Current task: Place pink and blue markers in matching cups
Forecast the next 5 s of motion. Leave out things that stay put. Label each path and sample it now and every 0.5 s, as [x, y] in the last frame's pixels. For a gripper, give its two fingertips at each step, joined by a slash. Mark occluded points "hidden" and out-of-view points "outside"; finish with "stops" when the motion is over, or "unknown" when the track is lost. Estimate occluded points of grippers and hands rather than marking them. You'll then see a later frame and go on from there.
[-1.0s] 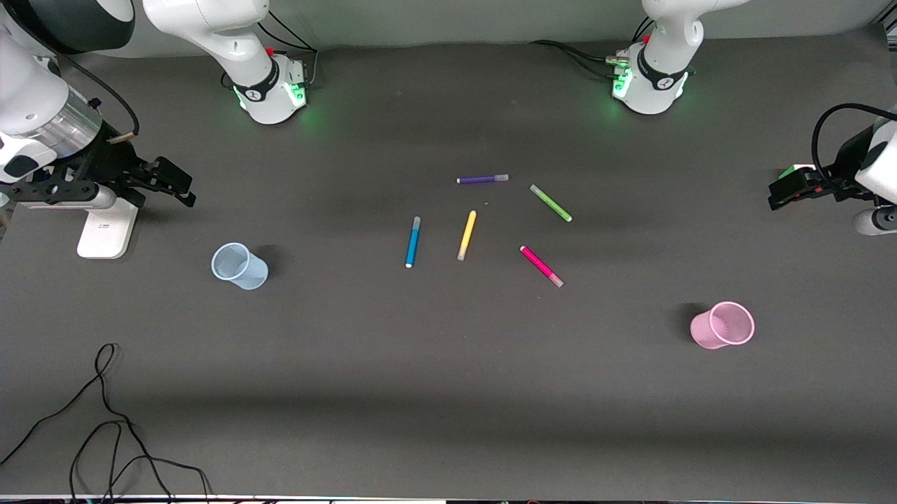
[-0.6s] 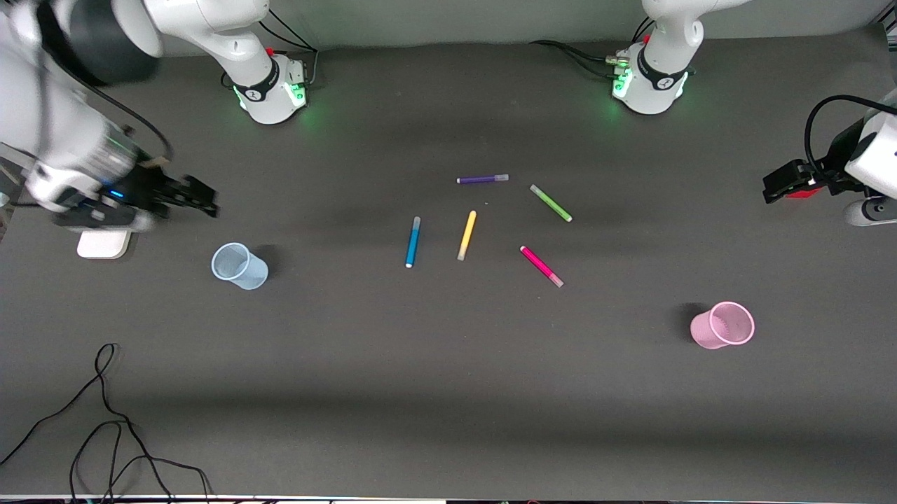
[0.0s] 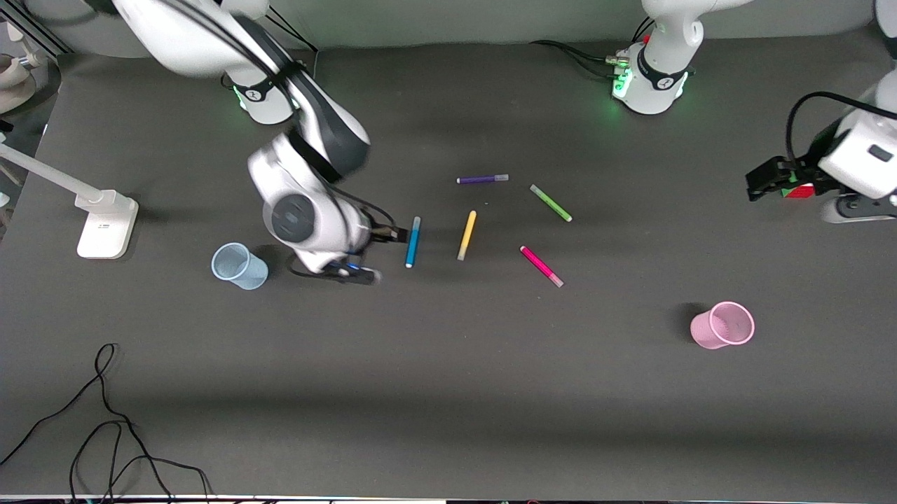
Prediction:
blue marker: [412, 242] [412, 242] [412, 242] [412, 242] [369, 248] [285, 260] [200, 272] [211, 274] [230, 267] stops
pink marker: [541, 266] [541, 266] [541, 266] [541, 266] hidden hidden hidden hidden hidden [741, 284] [735, 291]
robot's left gripper: [753, 196]/[812, 191] [697, 210]/[754, 204] [575, 246]/[621, 233] [537, 262]/[573, 248] [531, 261]/[561, 247] [519, 257]/[545, 243] [521, 256]/[533, 249] [529, 253]/[535, 250] [603, 249]/[611, 245] [720, 262]/[728, 259] [722, 270]/[728, 268]
robot's right gripper: [360, 232]/[399, 236] [398, 247]/[430, 251] [396, 255]/[419, 257] [404, 259]/[415, 260] [398, 269]/[404, 270] [283, 284]/[292, 285] [188, 289]/[197, 288] [209, 291]/[218, 290] [200, 290]/[226, 289] [181, 268]/[227, 270] [152, 203]/[203, 205]

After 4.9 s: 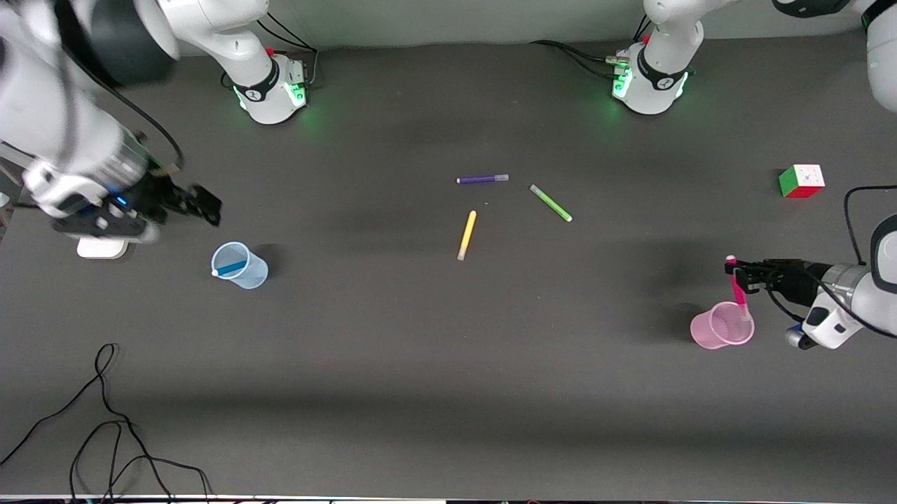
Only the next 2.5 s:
pink marker: [739, 288] [726, 299] [730, 303] [723, 314] stops
robot's left gripper: [727, 268]/[734, 265] [715, 280]/[720, 277] [720, 286]/[726, 283] [722, 286]/[730, 283] [721, 289]/[740, 281] [732, 293]/[771, 286]
robot's right gripper: [167, 219]/[216, 222] [113, 194]/[162, 192] [126, 208]/[173, 207] stops

